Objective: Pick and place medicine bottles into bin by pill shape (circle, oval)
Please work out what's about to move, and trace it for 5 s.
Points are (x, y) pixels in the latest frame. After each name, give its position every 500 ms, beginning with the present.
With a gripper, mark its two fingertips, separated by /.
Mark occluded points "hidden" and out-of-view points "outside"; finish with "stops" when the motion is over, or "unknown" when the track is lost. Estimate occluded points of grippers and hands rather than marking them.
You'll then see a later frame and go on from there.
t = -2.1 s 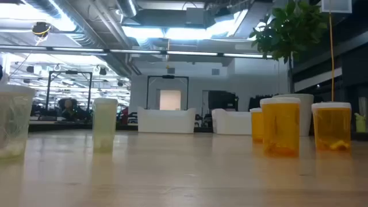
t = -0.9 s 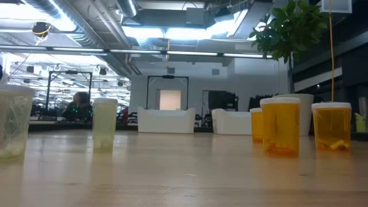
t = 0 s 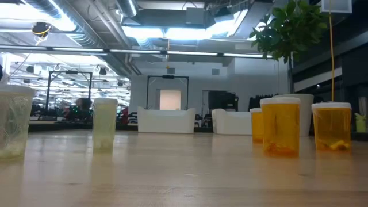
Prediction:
amber pill bottle with white cap: (260, 125) (260, 125) (260, 125) (260, 125) (260, 125) (260, 125) (260, 125) (260, 125) (260, 125) (256, 125) (250, 125)
robot's right gripper: outside outside outside outside outside outside outside (290, 54)/(285, 63) (293, 95)/(289, 99) (279, 107)/(277, 110) (267, 112)/(266, 115)

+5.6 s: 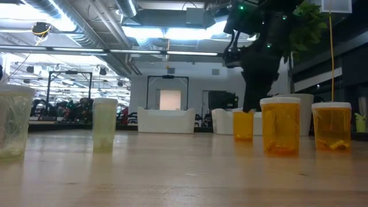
amber pill bottle with white cap: (243, 125) (241, 125) (239, 124) (219, 89) (229, 98) (240, 107) (247, 113) (247, 114) (246, 114) (246, 114) (247, 118)
robot's right gripper: (243, 116)/(246, 116) (240, 127)/(243, 124) (238, 124)/(240, 122) (218, 86)/(222, 84) (229, 97)/(236, 97) (236, 111)/(245, 110) (247, 117)/(256, 116) (243, 117)/(250, 116) stops

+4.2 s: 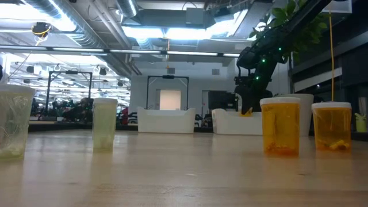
amber pill bottle with white cap: (246, 114) (246, 114) (247, 120) (246, 120) (246, 120) (245, 120) (243, 122) stops
robot's right gripper: (243, 117)/(250, 117) (243, 117)/(249, 116) (243, 122)/(249, 121) (242, 121)/(248, 120) (241, 121)/(248, 120) (242, 121)/(251, 119) (236, 111)/(246, 112) (231, 75)/(238, 80) (275, 43)/(277, 57) (337, 30)/(338, 49) outside

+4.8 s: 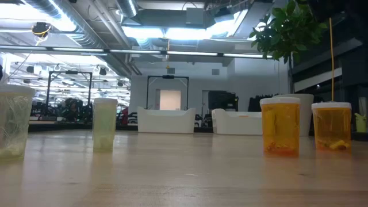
amber pill bottle with white cap: (332, 126) (327, 126) (323, 126) (312, 122) (275, 103) (237, 84) (226, 94) (228, 115) (230, 117) (231, 120) (232, 122)
robot's right gripper: outside outside (327, 123)/(329, 120) (322, 123)/(324, 121) (294, 108)/(295, 107) (236, 82)/(240, 80) (224, 98)/(230, 97) (226, 116)/(232, 114) stops

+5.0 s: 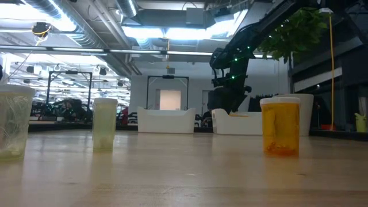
robot's right gripper: (227, 117)/(234, 114) (228, 102)/(233, 103) (291, 69)/(290, 76) outside outside outside outside outside outside outside outside

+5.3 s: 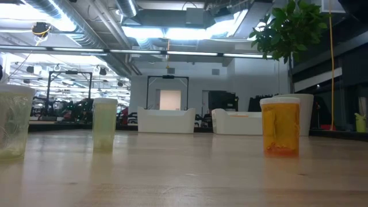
amber pill bottle with white cap: hidden hidden hidden hidden hidden (348, 81) (268, 76) (249, 95) (251, 112) (254, 119) (253, 121)
robot's right gripper: outside outside outside outside outside (351, 62)/(358, 66) (255, 71)/(261, 71) (246, 100)/(254, 100) (246, 112)/(255, 112) (250, 119)/(258, 119) (248, 119)/(258, 119)

